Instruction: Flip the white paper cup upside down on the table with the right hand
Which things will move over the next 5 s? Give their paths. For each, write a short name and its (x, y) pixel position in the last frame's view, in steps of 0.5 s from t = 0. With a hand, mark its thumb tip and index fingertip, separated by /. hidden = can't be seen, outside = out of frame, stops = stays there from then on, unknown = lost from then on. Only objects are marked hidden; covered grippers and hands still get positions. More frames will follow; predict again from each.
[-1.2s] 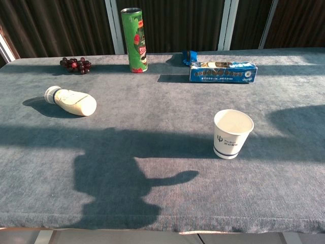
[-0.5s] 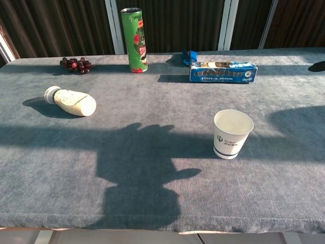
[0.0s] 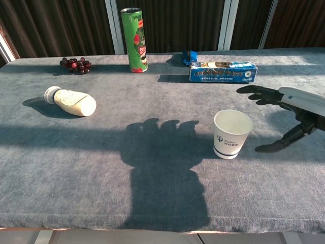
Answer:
white paper cup: (232, 134) (231, 134) (231, 132) (239, 127) (253, 131) (251, 129) (247, 124) (247, 124) (244, 123) (245, 116) (245, 109)
five-fingered robot hand: (255, 149)/(237, 91) (230, 154)/(215, 108) (221, 152)/(211, 119) (233, 145)/(220, 114) (253, 147)/(231, 122) (259, 147)/(231, 109) (268, 144)/(237, 91) (264, 136)/(241, 97) (251, 137)/(234, 106) (250, 127)/(230, 103) (251, 114)/(226, 97)

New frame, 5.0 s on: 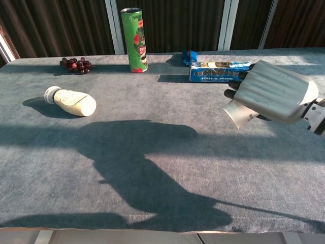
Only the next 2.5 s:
white paper cup: (246, 109) (237, 117) (233, 122) (230, 124) stops
five-fingered robot hand: (253, 114)/(227, 96) (242, 120)/(219, 115) (241, 121)/(211, 113) (245, 119)/(204, 99) (262, 119)/(217, 60) outside

